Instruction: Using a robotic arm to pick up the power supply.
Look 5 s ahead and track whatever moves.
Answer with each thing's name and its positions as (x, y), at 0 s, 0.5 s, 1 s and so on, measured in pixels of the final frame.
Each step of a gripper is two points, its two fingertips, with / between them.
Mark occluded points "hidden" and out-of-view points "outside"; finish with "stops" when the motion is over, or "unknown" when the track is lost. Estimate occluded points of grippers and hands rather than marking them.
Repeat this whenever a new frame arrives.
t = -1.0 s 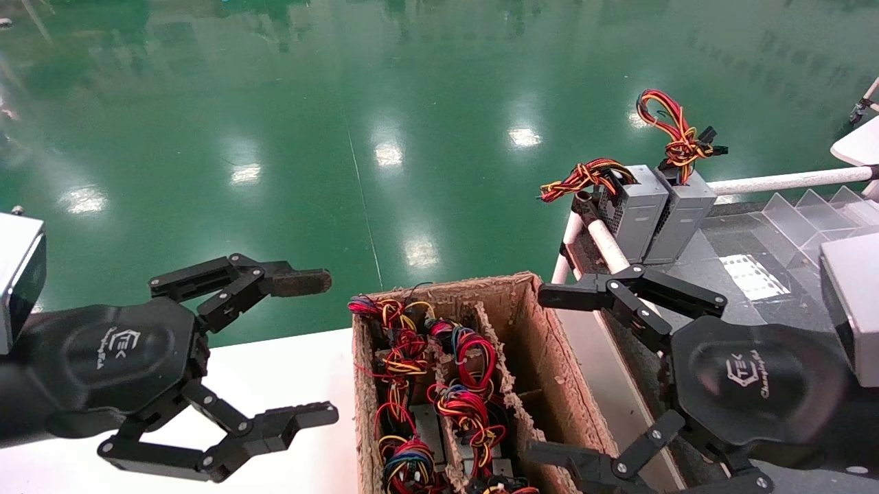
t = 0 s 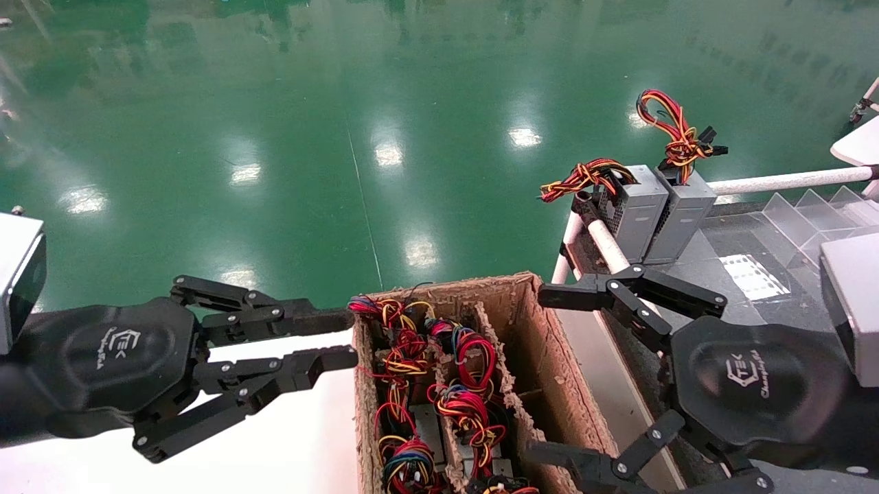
grey power supply with coloured cables: (505, 489) (505, 489) (505, 489) (505, 489) (505, 489) (505, 489) (505, 489) (500, 486) (538, 442) (608, 281) (728, 189)
robot's left gripper: (355, 360)/(351, 309) (356, 340)/(355, 327) (356, 346)/(354, 321) (351, 375)/(346, 298) (339, 404)/(332, 279) (332, 415)/(325, 273) stops
robot's right gripper: (556, 453)/(559, 332) (556, 454)/(559, 332) (547, 449)/(553, 343) outside/(539, 425) outside/(535, 477) outside/(528, 487) outside outside (575, 371)/(576, 362) (696, 181)/(700, 175) (783, 97)/(789, 92)

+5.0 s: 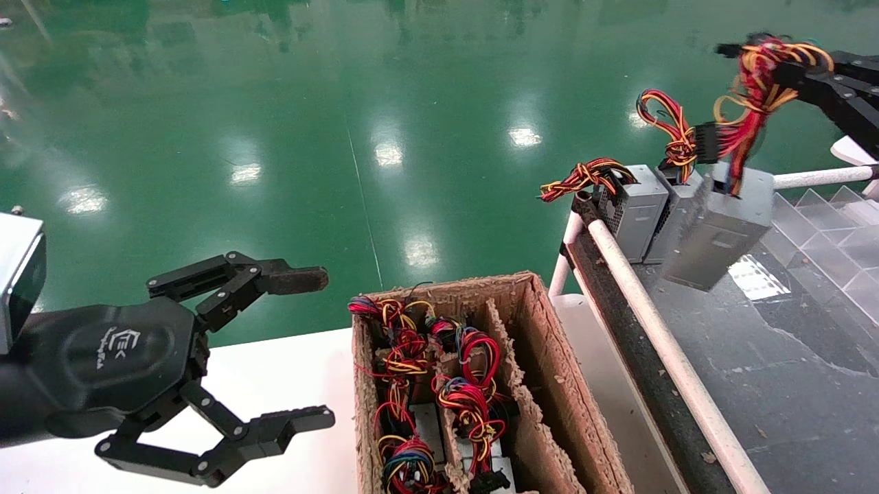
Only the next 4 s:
grey power supply with coloured cables: (728, 189) (730, 192) (732, 195) (733, 198) (729, 195) (720, 186) (714, 181) stops
robot's right gripper: (783, 97)/(789, 92) (802, 115)/(808, 111) (800, 112)/(806, 109) (782, 97)/(788, 93) (765, 94)/(771, 90) (742, 93)/(747, 90) (722, 95)/(727, 91) (717, 101)/(724, 97) (723, 102)/(742, 90)

